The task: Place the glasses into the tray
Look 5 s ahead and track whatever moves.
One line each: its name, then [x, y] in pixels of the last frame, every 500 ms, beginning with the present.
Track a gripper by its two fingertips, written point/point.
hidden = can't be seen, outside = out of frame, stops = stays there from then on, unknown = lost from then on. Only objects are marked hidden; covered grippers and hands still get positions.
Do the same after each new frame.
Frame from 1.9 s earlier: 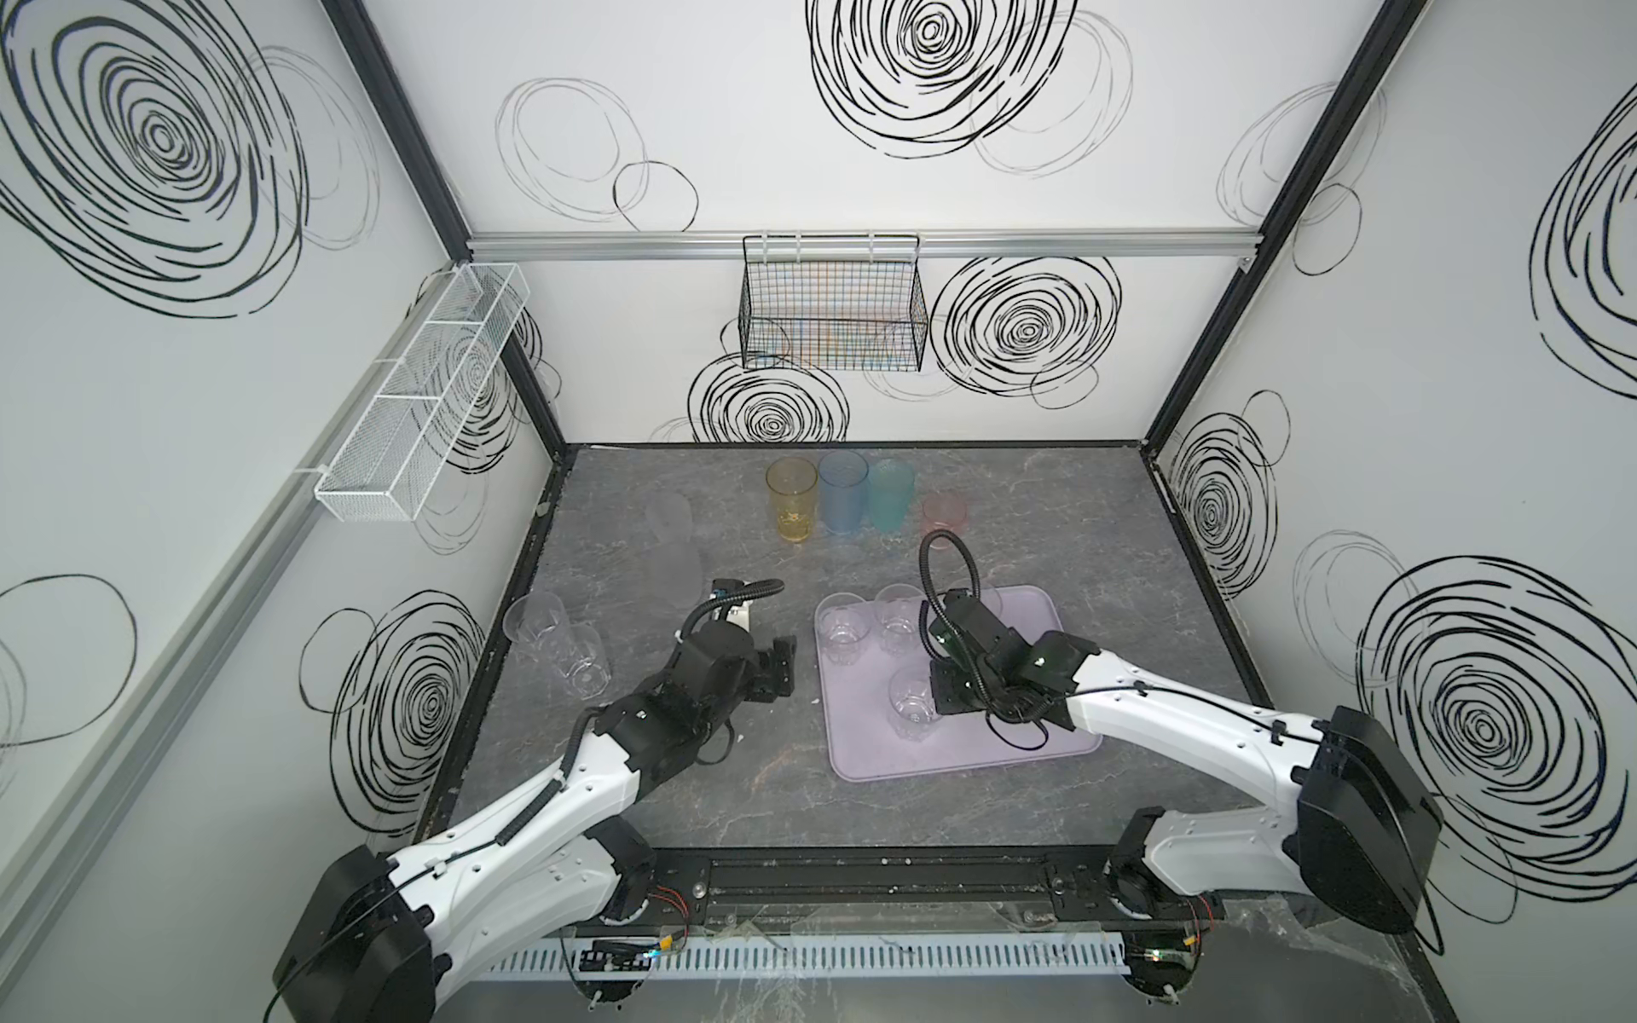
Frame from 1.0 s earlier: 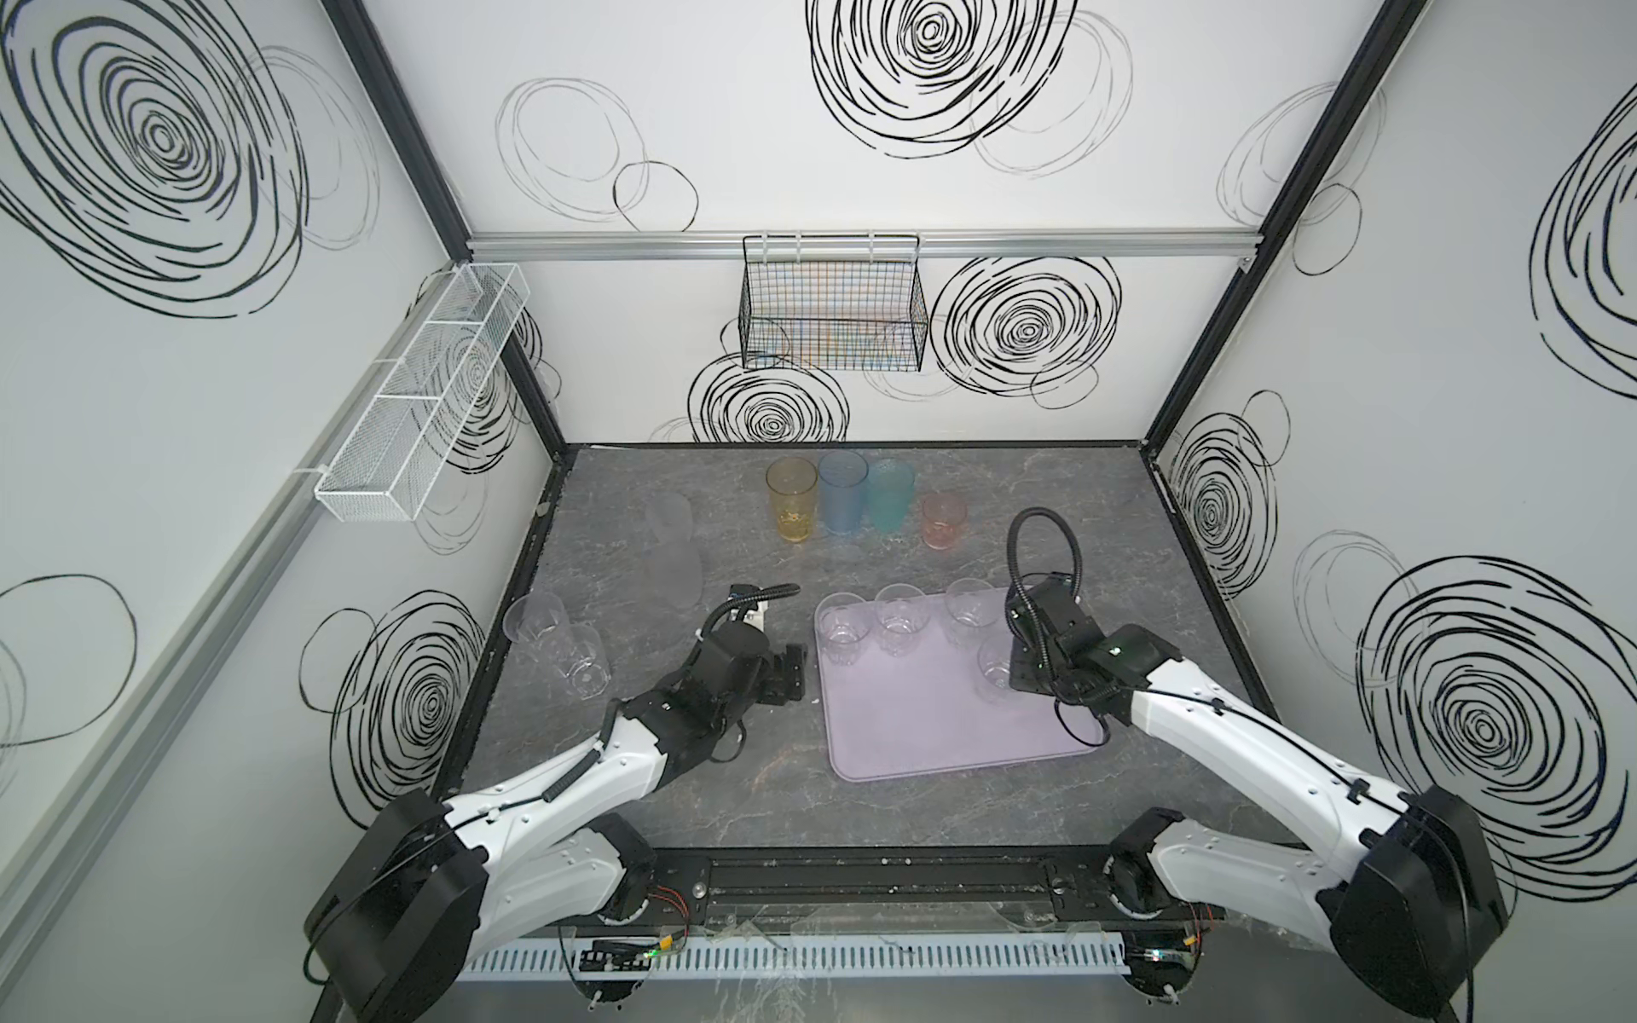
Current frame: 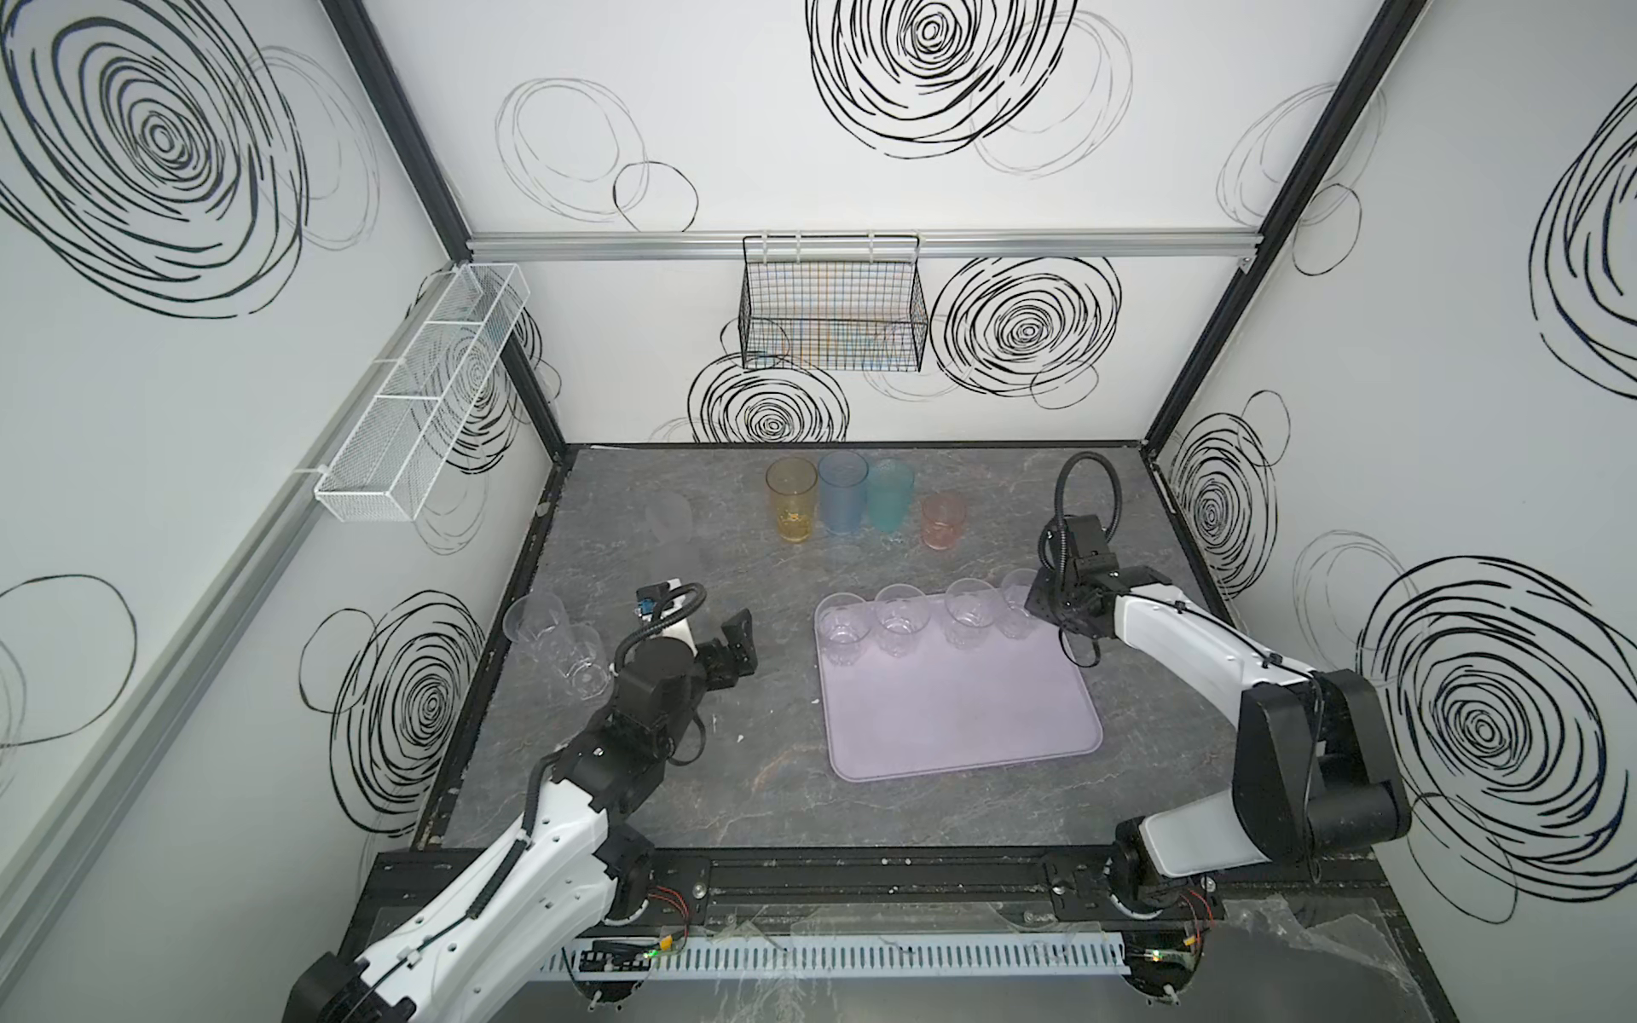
left gripper: [744, 614]/[752, 668] [746, 563]/[754, 615] [707, 540]/[718, 588] [650, 589]/[665, 622] [623, 607]/[638, 632] [616, 609]/[632, 633] [623, 612]/[638, 638] [637, 614]/[652, 639] [667, 620]/[681, 647] [677, 622]/[689, 651] [648, 609]/[661, 639]
right gripper: [1033, 591]/[1028, 611] [991, 578]/[986, 609] [928, 598]/[935, 636] [876, 639]/[893, 675] [865, 649]/[883, 685] [860, 651]/[876, 687] [855, 650]/[871, 686] stops

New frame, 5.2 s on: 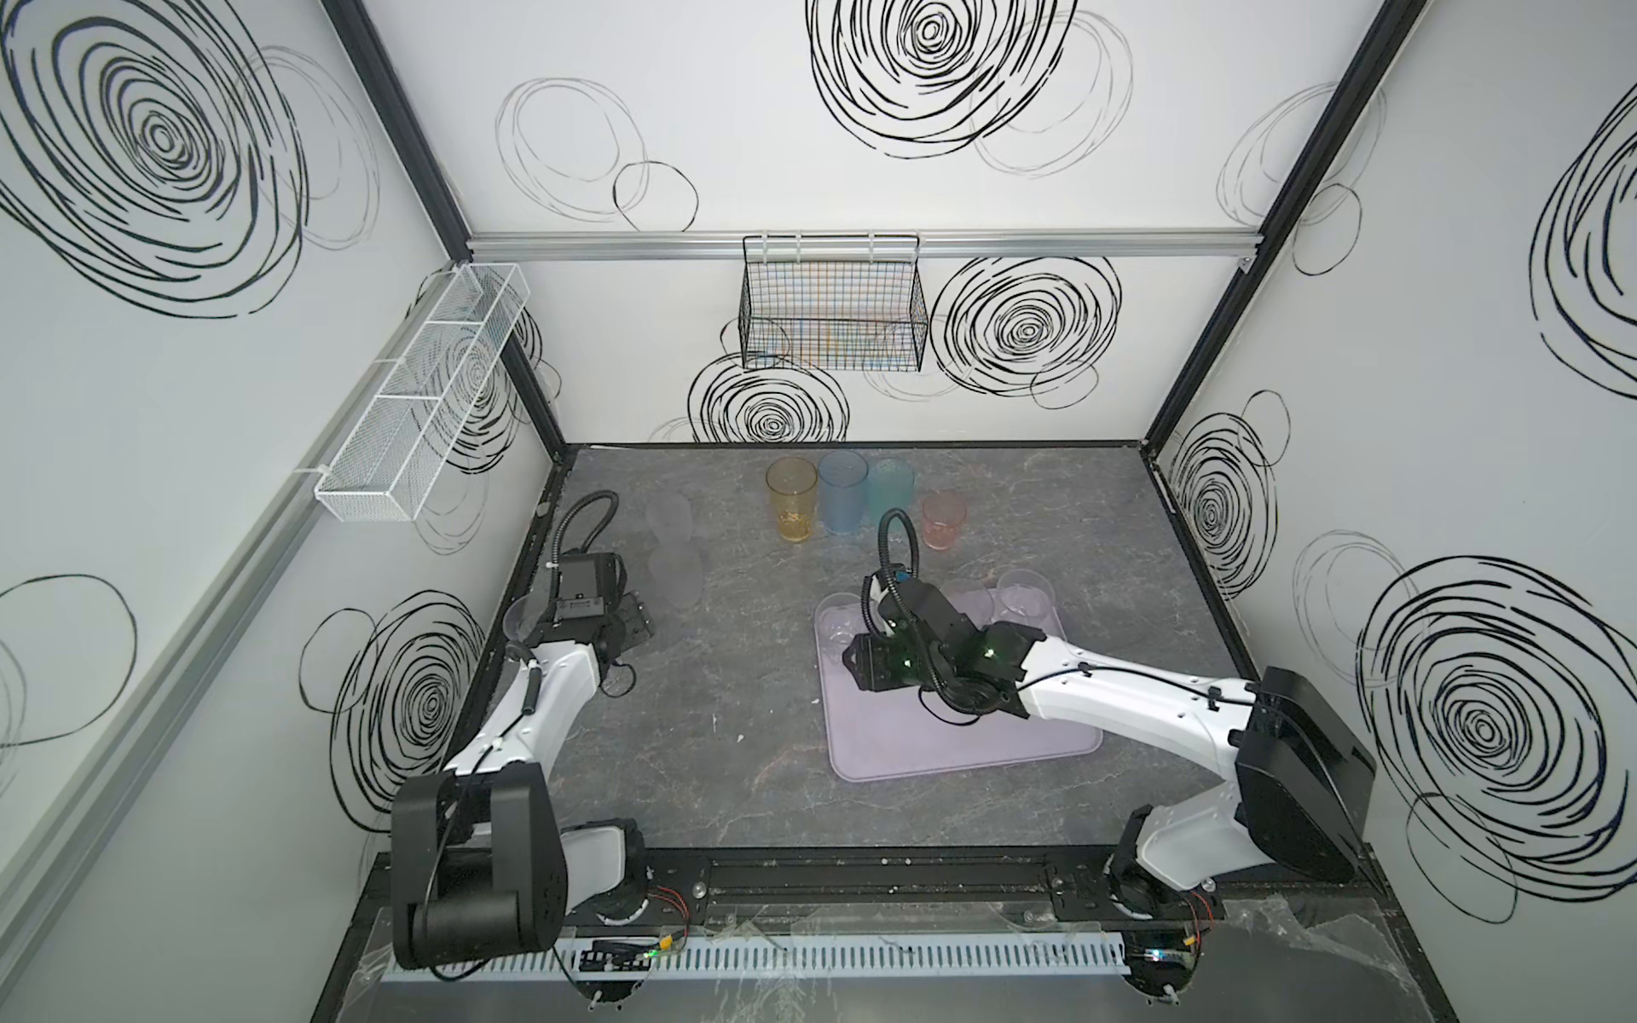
left gripper: [637, 604]/[650, 634] [650, 611]/[660, 644] [740, 639]/[741, 676] [862, 680]/[851, 722] [908, 691]/[896, 729] [874, 644]/[865, 689] [795, 598]/[790, 650] [711, 575]/[720, 622] [644, 565]/[660, 604] [601, 572]/[614, 600] [595, 568]/[607, 596]
right gripper: [844, 655]/[862, 691] [841, 664]/[859, 699] [878, 649]/[893, 685] [932, 627]/[943, 663] [937, 644]/[950, 681] [921, 673]/[938, 707] [889, 695]/[910, 726] [891, 671]/[910, 704] [879, 638]/[898, 674] [839, 607]/[861, 647] [816, 611]/[839, 647]

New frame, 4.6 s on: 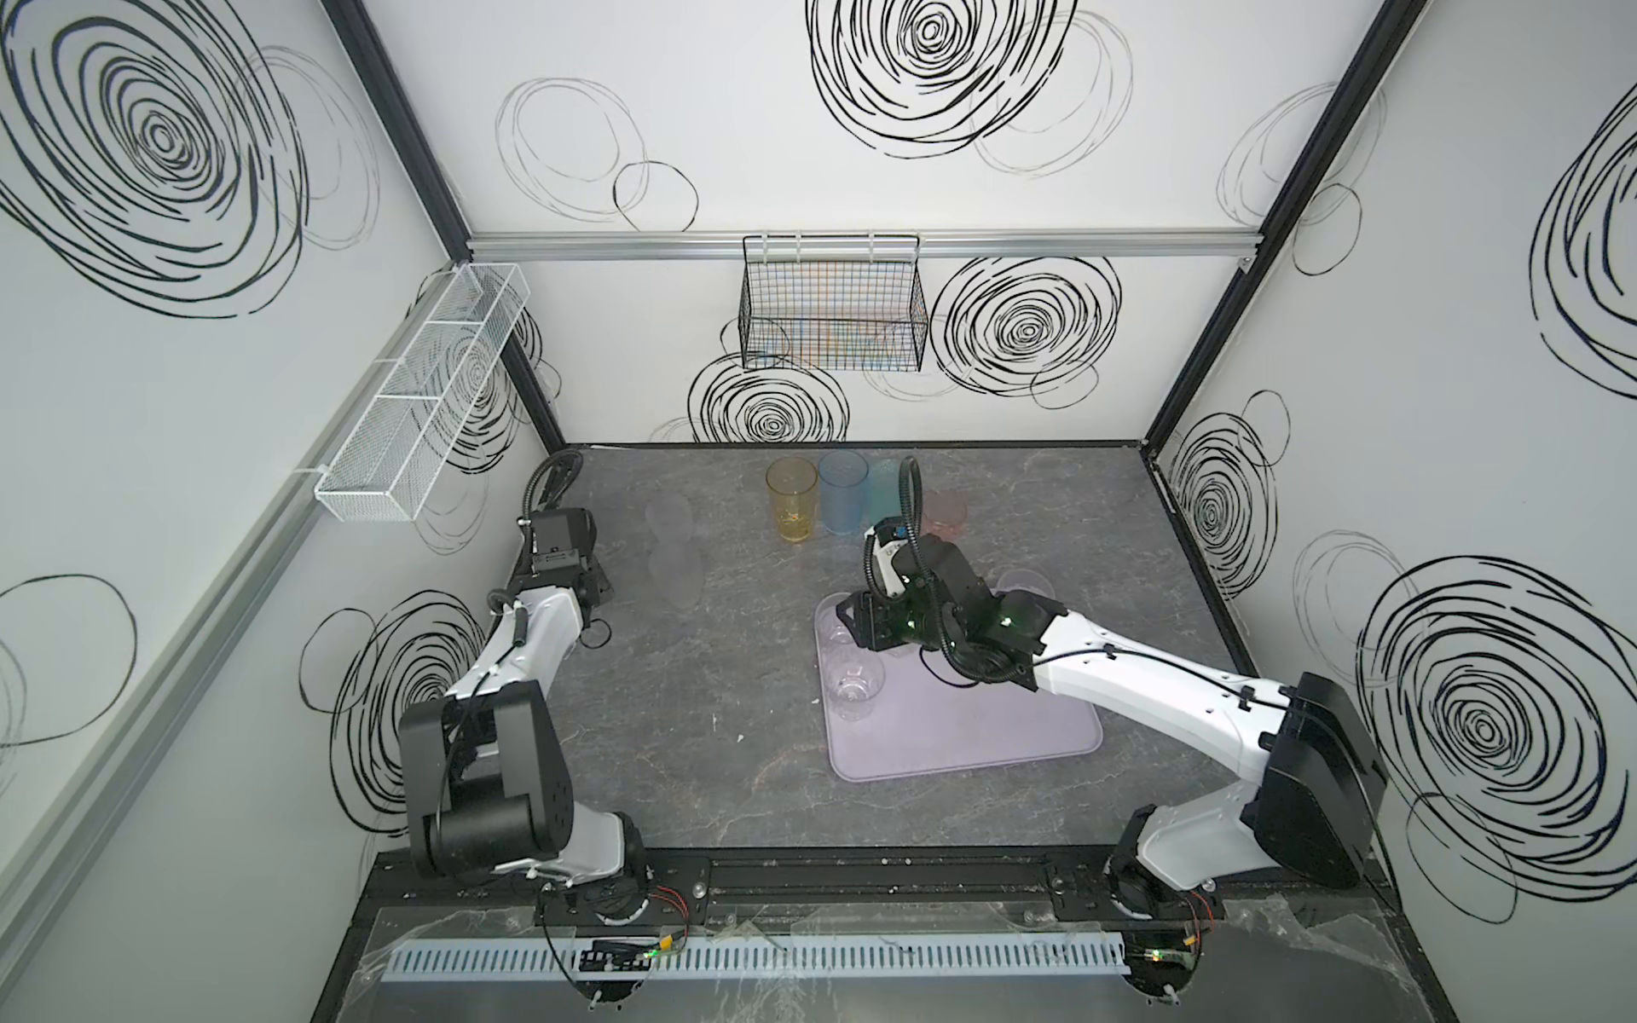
clear glass: hidden hidden hidden hidden hidden hidden hidden [757, 675] [756, 673] [754, 670] [842, 620]
left gripper: [596, 568]/[609, 596] [594, 568]/[607, 596] [606, 565]/[617, 594] [666, 580]/[675, 613] [755, 654]/[753, 690] [796, 698]/[790, 733] [802, 688]/[797, 726] [742, 618]/[743, 666] [712, 611]/[720, 661] [693, 624]/[708, 673] [729, 628]/[738, 679]
right gripper: [836, 606]/[859, 647] [811, 612]/[834, 647] [791, 631]/[816, 664] [790, 636]/[814, 671] [814, 636]/[834, 672] [827, 643]/[845, 679] [828, 642]/[846, 680] [792, 648]/[812, 682] [772, 656]/[790, 685] [760, 665]/[773, 688] [867, 622]/[875, 654]

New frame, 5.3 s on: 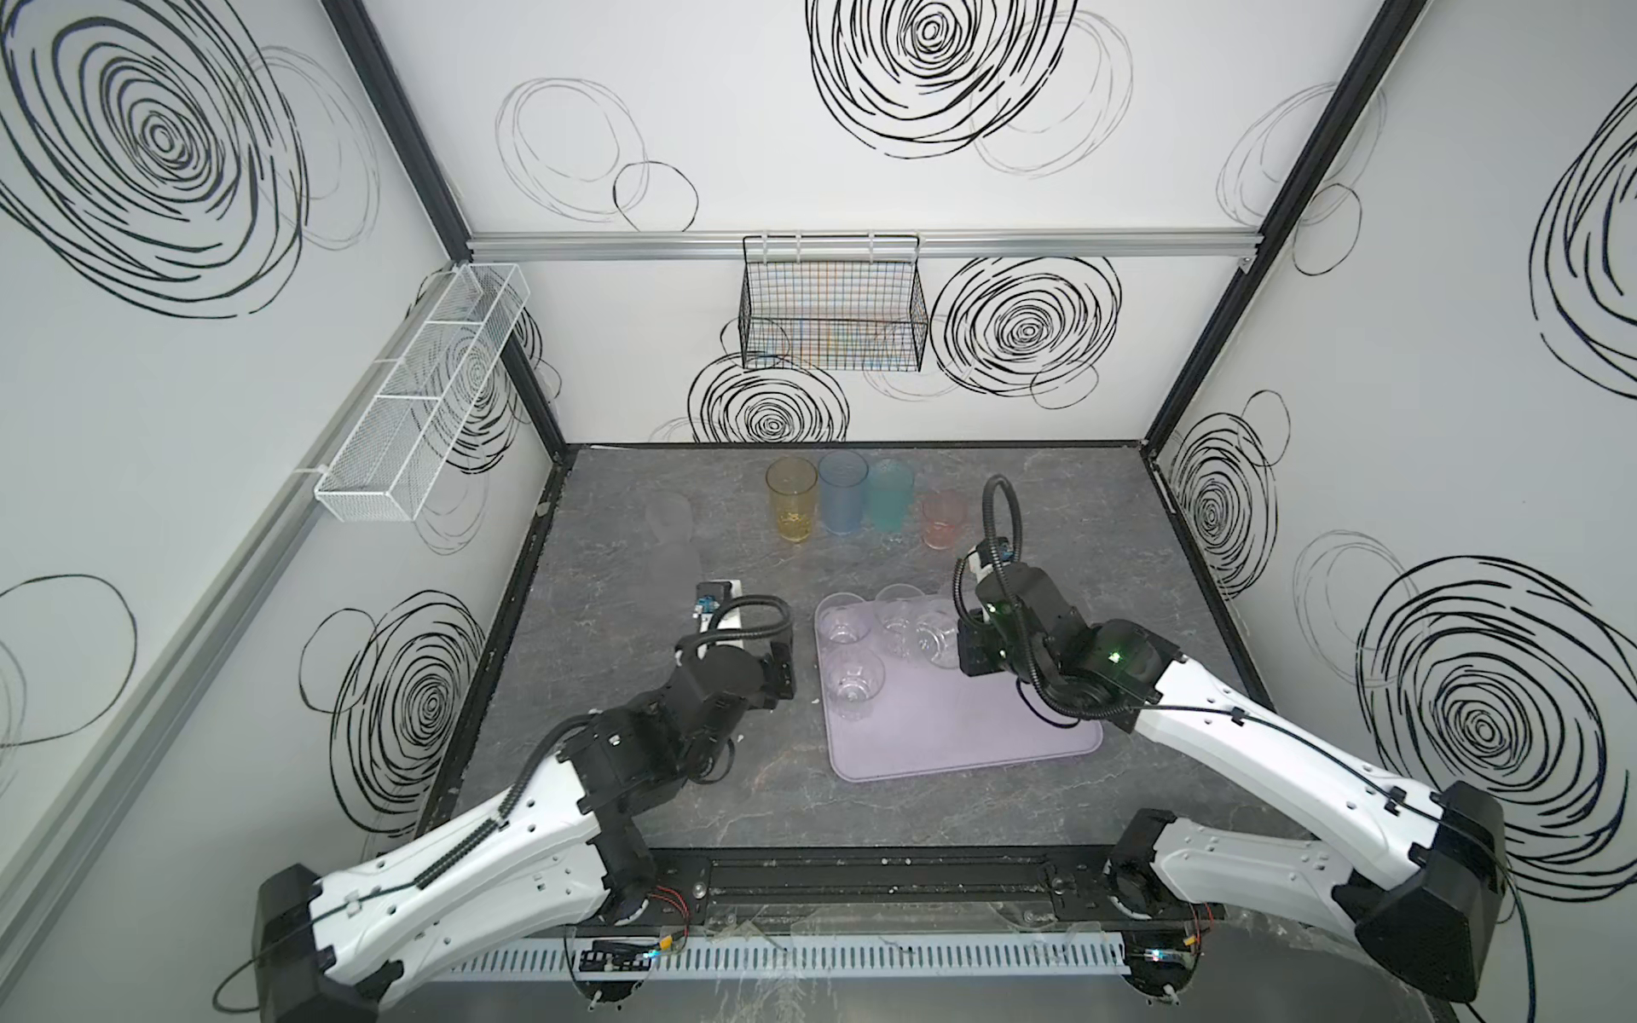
clear glass: [939, 634] [923, 683] [916, 673] [916, 673] [916, 673] [916, 673] [916, 673] [916, 673] [916, 673] hidden hidden
frosted glass: [678, 578] [678, 578] [678, 578] [678, 578] [678, 578] hidden [678, 578] [686, 570] hidden hidden [760, 670]
left gripper: [790, 644]/[790, 696] [818, 652]/[818, 706] [785, 634]/[793, 688] [763, 624]/[771, 676] [706, 578]/[721, 627] [709, 541]/[718, 586] [713, 536]/[716, 573] [732, 540]/[730, 581] [779, 590]/[771, 640] [788, 698]/[780, 744] [781, 658]/[769, 711]
right gripper: [959, 639]/[964, 673] [936, 675]/[944, 703] [923, 668]/[931, 693] [918, 653]/[928, 685] [911, 619]/[926, 660] [902, 618]/[920, 659] [896, 621]/[914, 662] [892, 621]/[910, 662] [882, 628]/[901, 668] [826, 673]/[852, 711] [826, 667]/[848, 706]

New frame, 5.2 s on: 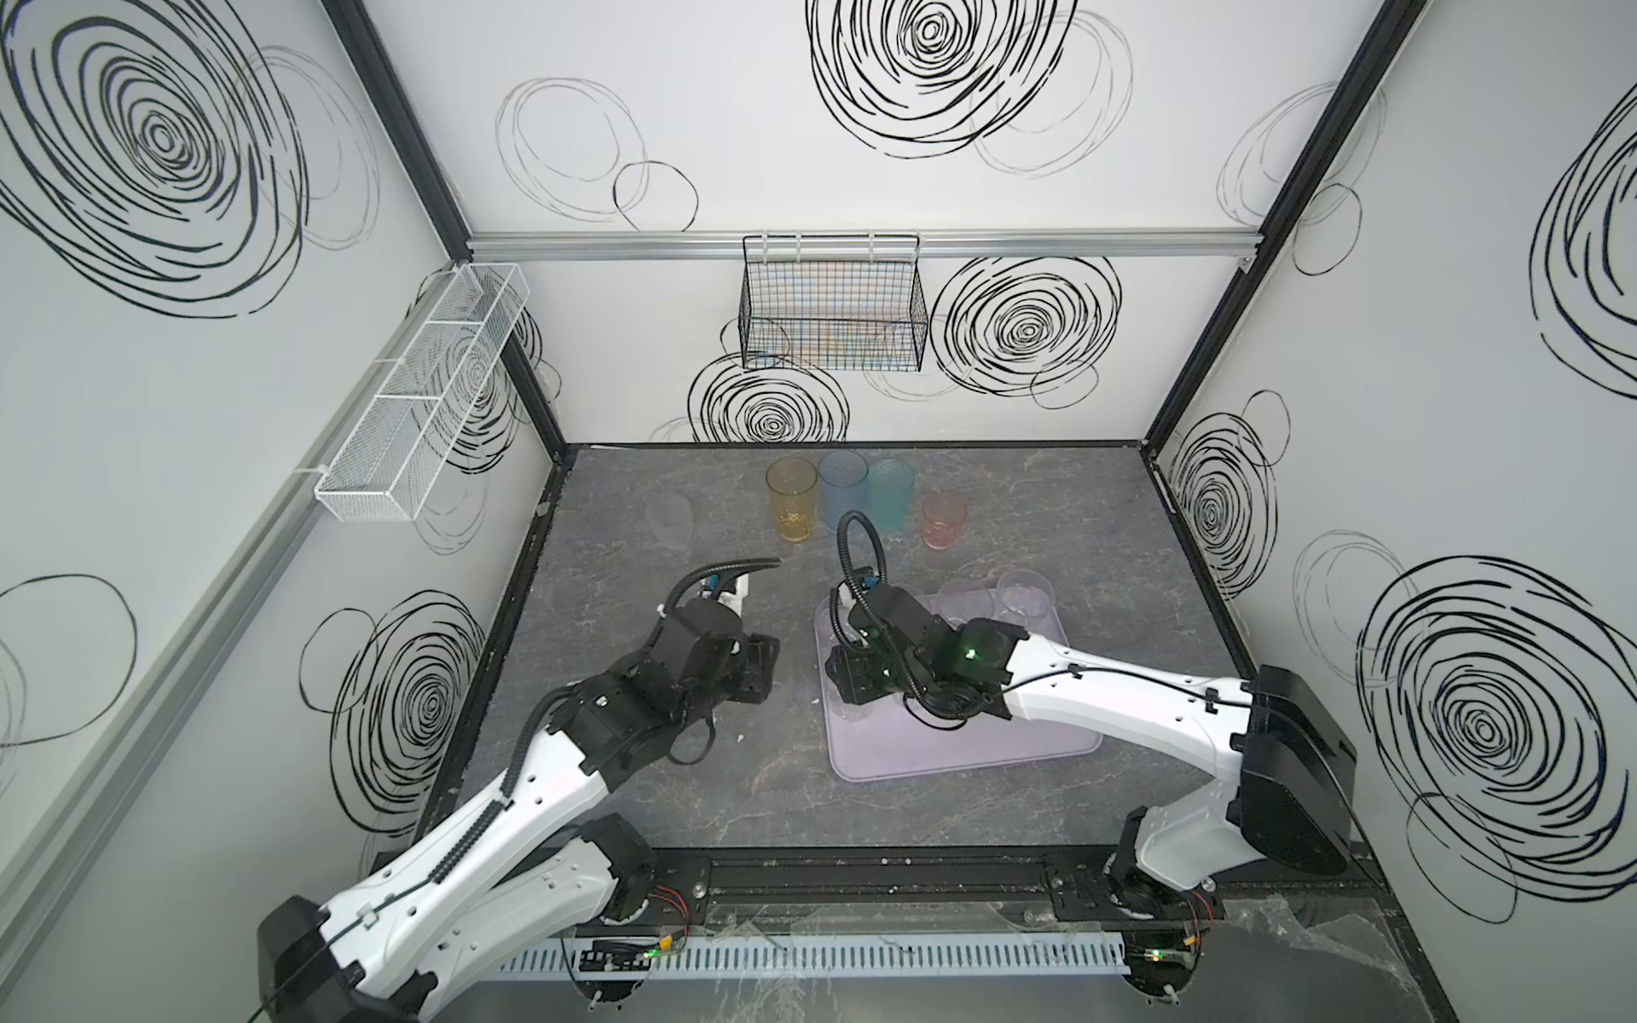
frosted glass: [760, 670] [760, 670] [761, 666] [826, 634] [956, 615] [996, 652] [980, 661] stops
left gripper: [778, 642]/[765, 698] [733, 639]/[731, 690] [707, 636]/[712, 684] [741, 631]/[743, 688] [825, 643]/[820, 711] [864, 674]/[855, 735] [842, 679]/[835, 735] [803, 618]/[801, 677] [686, 524]/[705, 564] [663, 496]/[681, 530] [669, 500]/[685, 532]
right gripper: [826, 665]/[847, 703] [794, 662]/[810, 695] [776, 656]/[789, 685] [848, 625]/[858, 657] [980, 612]/[984, 648] [1008, 650]/[1010, 680] [989, 651]/[993, 677] [989, 613]/[992, 651] [947, 589]/[956, 628] [928, 587]/[938, 624] [919, 590]/[931, 625]

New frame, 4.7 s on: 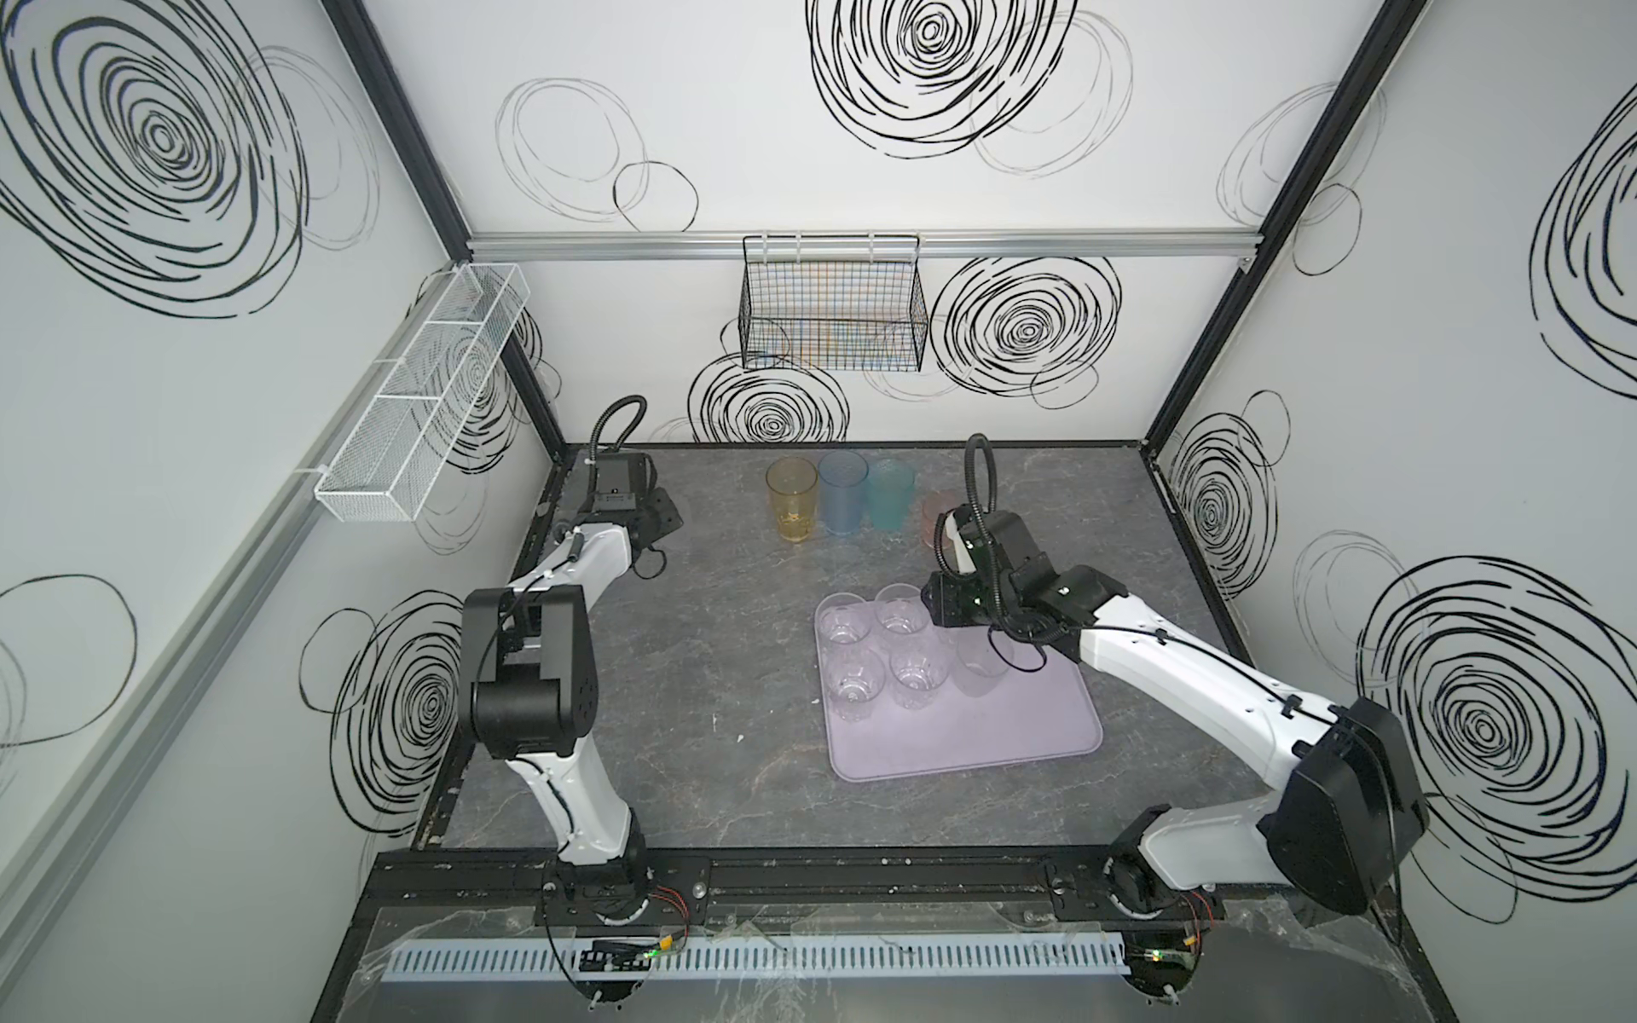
frosted glass: [670, 522] [670, 521] [689, 543] [743, 633] [756, 676] [760, 696] [760, 696] [760, 696] [772, 686] [827, 611] [1027, 608]
left gripper: [665, 491]/[680, 524] [672, 506]/[687, 537] [682, 527]/[695, 565] [734, 616]/[738, 664] [755, 655]/[755, 700] [758, 665]/[758, 711] [730, 631]/[735, 679] [711, 624]/[718, 675] [693, 623]/[699, 671] [707, 599]/[707, 659] [810, 638]/[799, 704]
right gripper: [923, 588]/[934, 624] [913, 591]/[926, 627] [869, 607]/[889, 646] [818, 640]/[843, 678] [797, 669]/[821, 706] [782, 672]/[803, 708] [778, 668]/[796, 702] [773, 681]/[789, 714] [770, 683]/[783, 711] [847, 608]/[862, 650] [1039, 607]/[1034, 640]

